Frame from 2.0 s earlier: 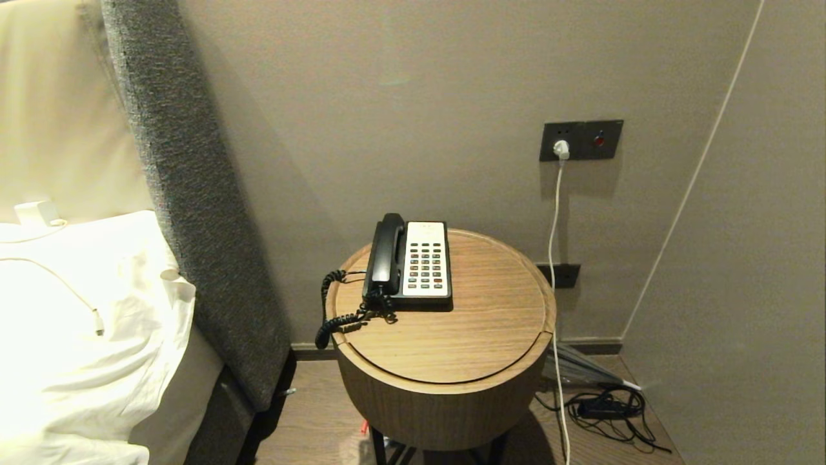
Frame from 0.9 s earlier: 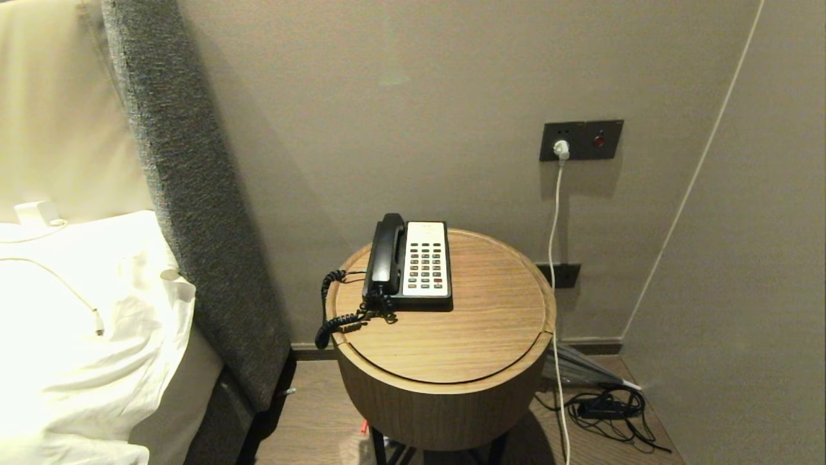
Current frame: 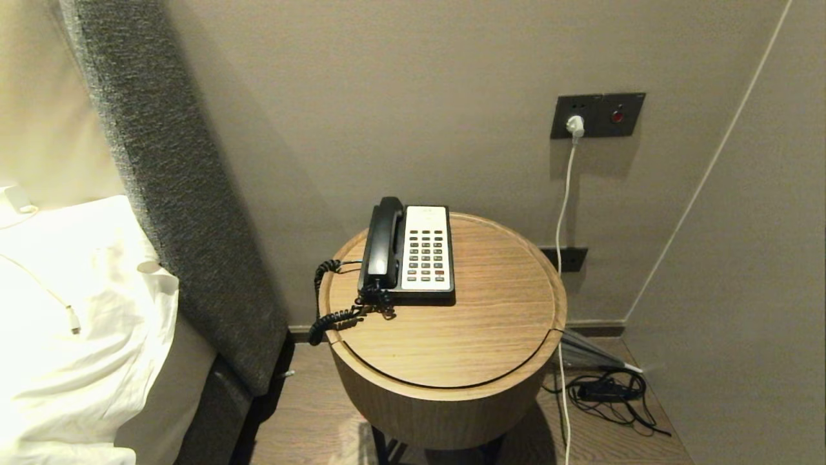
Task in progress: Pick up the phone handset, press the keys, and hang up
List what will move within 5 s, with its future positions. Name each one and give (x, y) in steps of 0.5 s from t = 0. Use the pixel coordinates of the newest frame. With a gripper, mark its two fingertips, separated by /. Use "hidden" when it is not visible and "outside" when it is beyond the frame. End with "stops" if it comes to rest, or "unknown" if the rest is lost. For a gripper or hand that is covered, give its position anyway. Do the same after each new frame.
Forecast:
black phone handset: (383, 242) (380, 229) (375, 217) (372, 212) (369, 208) stops
phone base with white keypad: (409, 254) (408, 244) (407, 233) (406, 228) (405, 224) stops
robot's left gripper: outside outside outside outside outside outside outside (51, 141)/(54, 141) (263, 136)/(267, 137) (329, 175)/(332, 175) (347, 217)/(351, 218)

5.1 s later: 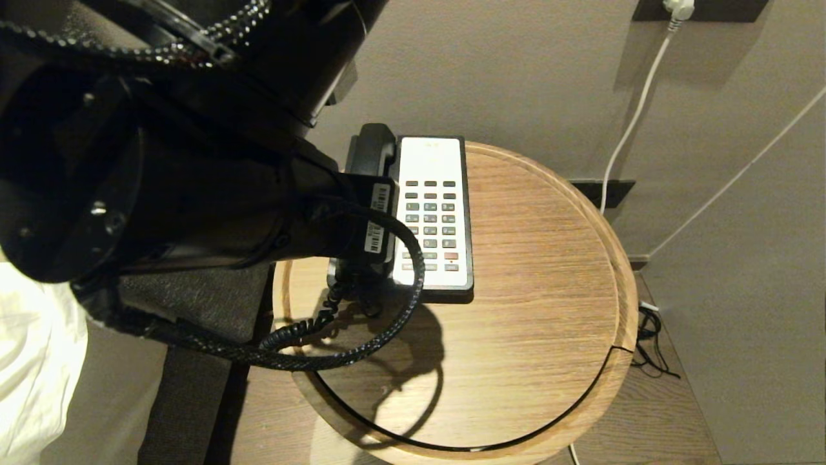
phone base with white keypad: (404, 221) (404, 215) (404, 208) stops
robot's left gripper: (349, 218)/(353, 219) (344, 217)/(348, 218) (339, 202)/(343, 202) (339, 207)/(343, 207) (321, 206)/(361, 212) (294, 168)/(378, 177) (317, 137)/(413, 146) (297, 157)/(390, 170) (308, 176)/(398, 189) (310, 180)/(396, 191) (320, 181)/(387, 187)

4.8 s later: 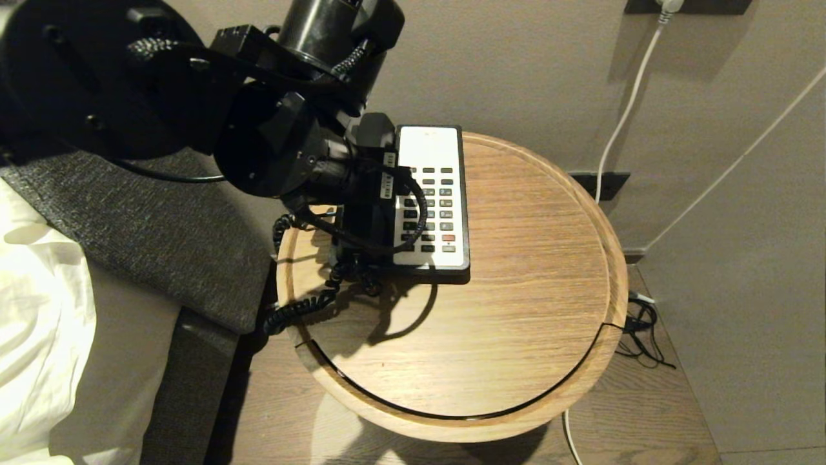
black phone handset: (368, 189) (356, 187) (356, 185) (348, 171) (307, 152) (158, 126) (10, 58) hidden hidden hidden hidden
robot's left gripper: (313, 179)/(396, 189) (333, 181)/(372, 184) (336, 179)/(368, 182) (326, 163)/(361, 165) (286, 147)/(326, 146) (133, 144)/(170, 117) outside outside stops

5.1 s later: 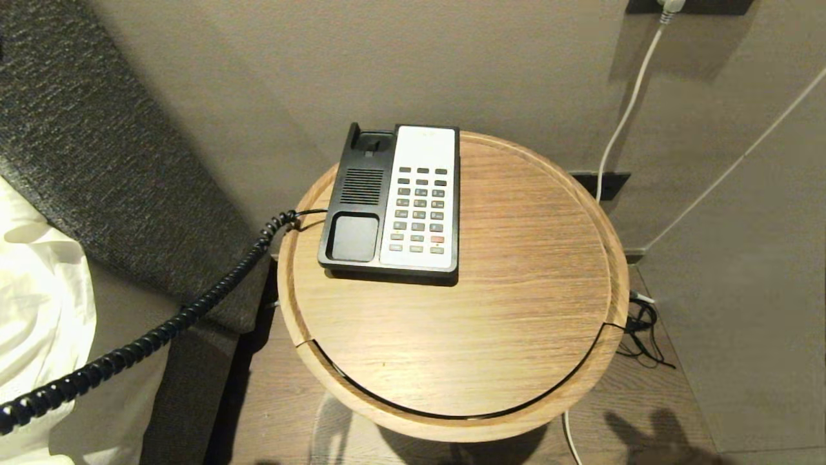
robot's right gripper: outside (664, 166)/(664, 167) (532, 122)/(533, 123) (441, 161)/(442, 162) (419, 177)/(420, 178) (416, 189)/(417, 190) (420, 193)/(421, 193) (422, 197)/(423, 197) (429, 199)/(431, 199) (429, 183)/(431, 183) (415, 189)/(417, 190)

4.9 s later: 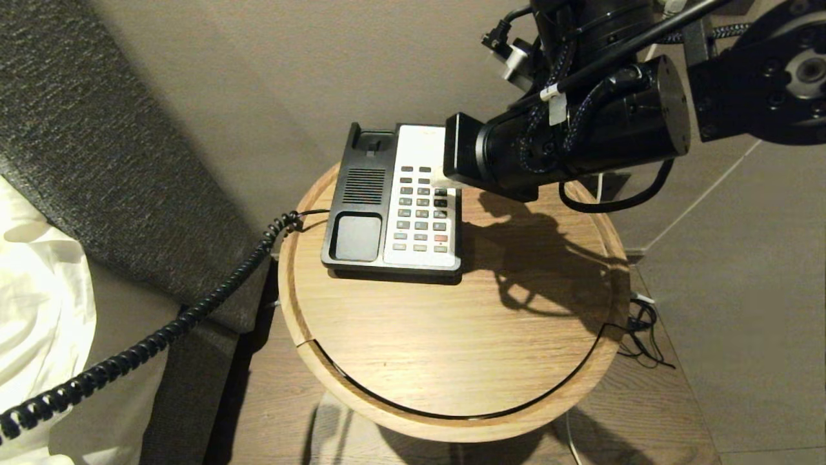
robot's right gripper: (416, 188)/(418, 189) (420, 204)/(422, 204) (421, 204)/(423, 205) (420, 209)/(422, 209) (419, 208)/(421, 208) (424, 204)/(426, 204) (425, 204)/(427, 204) (425, 209)/(427, 209) (420, 200)/(422, 200) (420, 212)/(422, 212) (420, 220)/(422, 220)

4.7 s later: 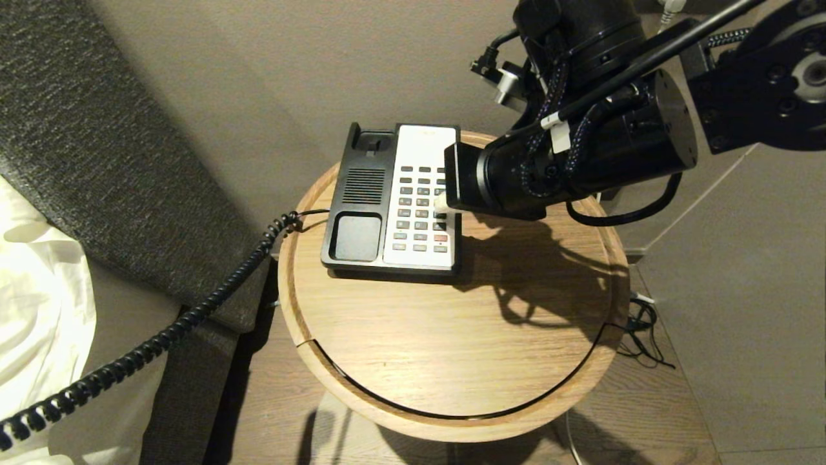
robot's right gripper: (420, 216)/(422, 216) (420, 222)/(421, 222) (420, 221)/(422, 221) (422, 220)/(424, 220) (423, 217)/(425, 217) (415, 254)/(417, 254) (411, 268)/(413, 268) (418, 263)/(420, 263) (423, 258)/(425, 258) (427, 258)/(429, 257) (438, 244)/(440, 244)

